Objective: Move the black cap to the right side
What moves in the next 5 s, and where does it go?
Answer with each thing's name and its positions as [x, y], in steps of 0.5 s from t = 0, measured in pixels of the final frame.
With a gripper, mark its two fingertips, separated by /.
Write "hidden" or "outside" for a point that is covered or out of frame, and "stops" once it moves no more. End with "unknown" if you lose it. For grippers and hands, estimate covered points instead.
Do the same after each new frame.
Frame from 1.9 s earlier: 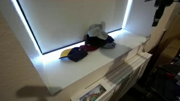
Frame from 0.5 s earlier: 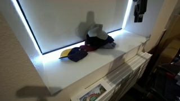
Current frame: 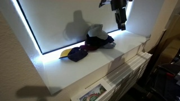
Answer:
gripper: [120, 29]/[123, 30] [108, 26]/[104, 28] [101, 30]/[93, 32] [95, 30]/[85, 30] [83, 40]/[72, 38] [81, 43]/[70, 40] [78, 43]/[68, 38] [84, 47]/[73, 43] [86, 48]/[76, 45] [86, 51]/[76, 48] [88, 54]/[78, 51]

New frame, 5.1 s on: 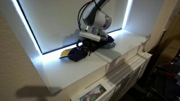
black cap with yellow brim: [74, 54] [74, 54] [74, 54] [74, 54] [74, 54] [74, 54] [74, 54] [75, 51] [76, 48] [82, 38] [99, 22]
gripper: [89, 55]/[79, 52] [89, 55]/[79, 52] [86, 51]/[76, 47] [86, 51]/[77, 48] [86, 52]/[77, 49] [86, 56]/[77, 53] [84, 56]/[78, 54] [83, 55]/[82, 55] [82, 46]/[82, 45] [80, 24]/[80, 24] [100, 7]/[99, 7]

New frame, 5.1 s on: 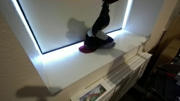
black cap with yellow brim: [102, 20] [126, 19] [134, 13] [128, 20] [130, 12] [133, 4] [133, 1] [132, 1] [134, 2] [137, 5] [145, 6]
gripper: [103, 6]/[103, 6] [128, 5]/[128, 5] outside [128, 4]/[127, 3] outside outside outside outside outside outside outside

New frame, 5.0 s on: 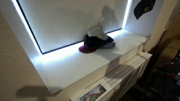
black cap with yellow brim: [145, 6] [141, 9] [137, 12] [138, 11] [139, 7] [140, 3] [137, 4] [135, 5] [135, 6] [135, 7] [136, 8]
gripper: outside outside [138, 1]/[138, 1] outside outside outside outside outside outside outside outside

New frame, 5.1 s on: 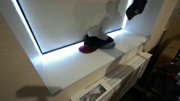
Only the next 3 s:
black cap with yellow brim: [136, 8] [133, 11] [133, 12] [135, 8] [138, 4] [139, 2] [130, 29]
gripper: outside [134, 1]/outside [134, 2]/outside outside outside outside outside

